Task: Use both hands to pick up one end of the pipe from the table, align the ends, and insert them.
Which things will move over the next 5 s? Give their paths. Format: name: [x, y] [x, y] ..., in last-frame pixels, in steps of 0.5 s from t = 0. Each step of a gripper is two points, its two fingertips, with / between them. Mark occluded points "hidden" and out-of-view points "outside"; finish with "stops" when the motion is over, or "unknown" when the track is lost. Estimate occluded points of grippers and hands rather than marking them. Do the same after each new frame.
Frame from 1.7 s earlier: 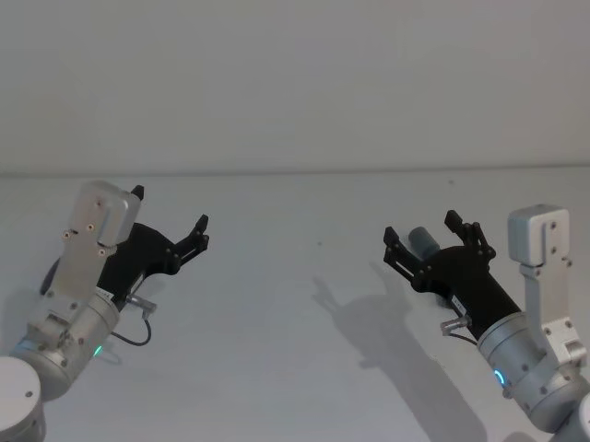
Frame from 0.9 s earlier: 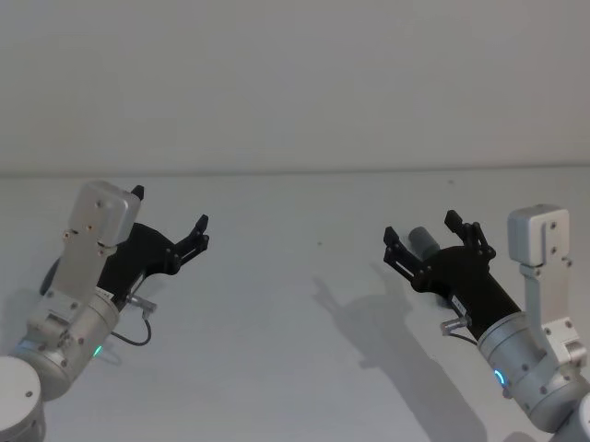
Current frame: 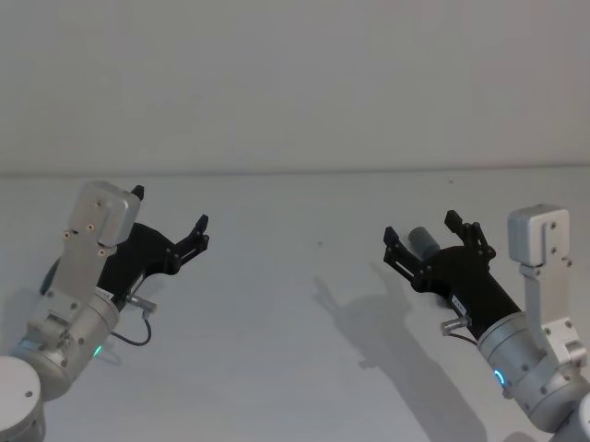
robot's left gripper: [143, 189]/[203, 219] [143, 189]/[203, 218] [143, 189]/[203, 219] [139, 185]/[198, 214] [120, 179]/[181, 204] [91, 187]/[152, 206] [62, 190]/[124, 209] [37, 190]/[98, 209] [34, 204]/[92, 221] [43, 223]/[98, 239] [47, 234]/[101, 250]

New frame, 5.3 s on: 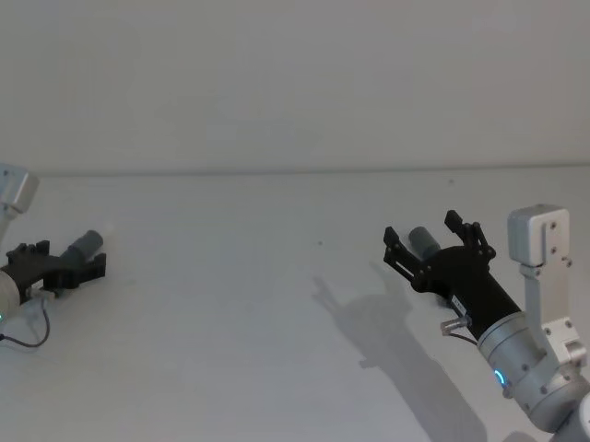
gray pipe with white connector: [75, 259] [73, 257] [75, 257] [77, 256] [77, 256] [77, 252] [85, 218] [108, 200] [129, 207] [149, 215] [166, 220]
robot's left gripper: [49, 244]/[102, 258] [51, 246]/[103, 260] [60, 248]/[97, 258] [69, 251]/[87, 256] [69, 251]/[87, 256] [68, 247]/[86, 251] [82, 211]/[99, 216] [107, 194]/[122, 202] [131, 202]/[143, 213] [147, 208]/[158, 220] [165, 213]/[176, 227]

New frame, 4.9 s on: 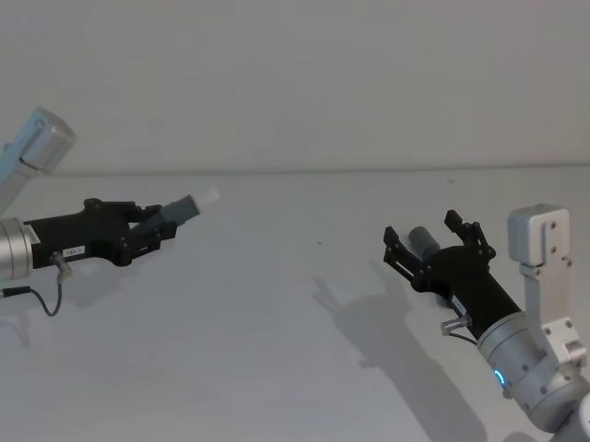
robot's right gripper: [388, 231]/[448, 213] [388, 231]/[448, 213] [395, 239]/[452, 224] [404, 254]/[457, 243] [416, 249]/[470, 240] [419, 256]/[473, 247] [415, 259]/[467, 248] stops

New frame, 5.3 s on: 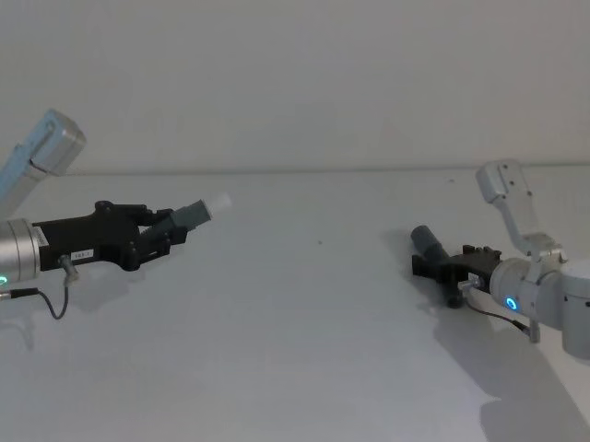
gray pipe with socket: [442, 264] [441, 264] [442, 261] [443, 257] [443, 253] [438, 230] [423, 217] [399, 220] [378, 222] [362, 219] [348, 215]
robot's right gripper: [415, 259]/[463, 248] [422, 257]/[454, 249] [432, 254]/[445, 251] [432, 254]/[445, 251] [430, 244]/[443, 240] [424, 217]/[437, 210] [405, 210]/[415, 199] [379, 221]/[386, 208] [357, 225]/[362, 211] [340, 226]/[344, 211] [326, 218]/[329, 202]

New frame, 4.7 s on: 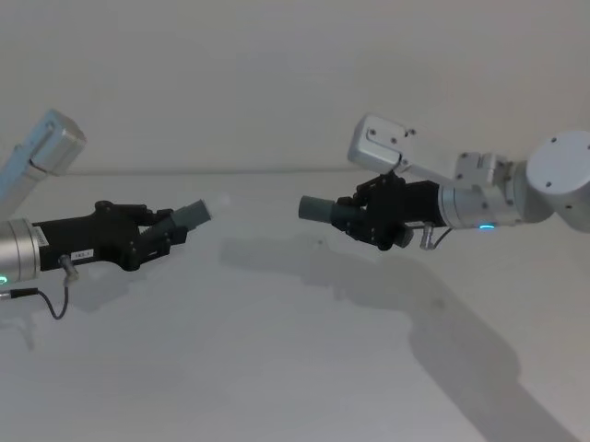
gray pipe with socket: [357, 217] [343, 213] [330, 210] [318, 207] [307, 205] [301, 203] [295, 201] [293, 200] [292, 199] [293, 203] [293, 206]
robot's right gripper: [335, 221]/[338, 206] [321, 218]/[323, 201] [309, 217]/[311, 201] [296, 212]/[297, 196] [284, 214]/[285, 198] [277, 211]/[278, 195] [274, 209]/[274, 193] [270, 209]/[270, 192] [270, 207]/[269, 190] [272, 214]/[271, 197] [272, 217]/[270, 200]

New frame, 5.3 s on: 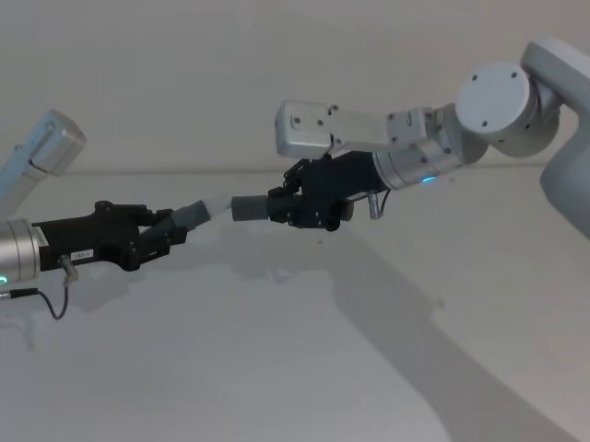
gray pipe with socket: [292, 205] [293, 203] [296, 198] [297, 194] [294, 193] [293, 192] [293, 192] [290, 192] stops
robot's right gripper: [272, 216]/[270, 199] [273, 213]/[272, 196] [277, 209]/[276, 192] [277, 205]/[275, 188] [274, 202]/[272, 186] [274, 203]/[272, 187] [274, 204]/[272, 187] [270, 203]/[268, 187] [267, 202]/[264, 185] [268, 199]/[265, 183] [272, 198]/[269, 182]

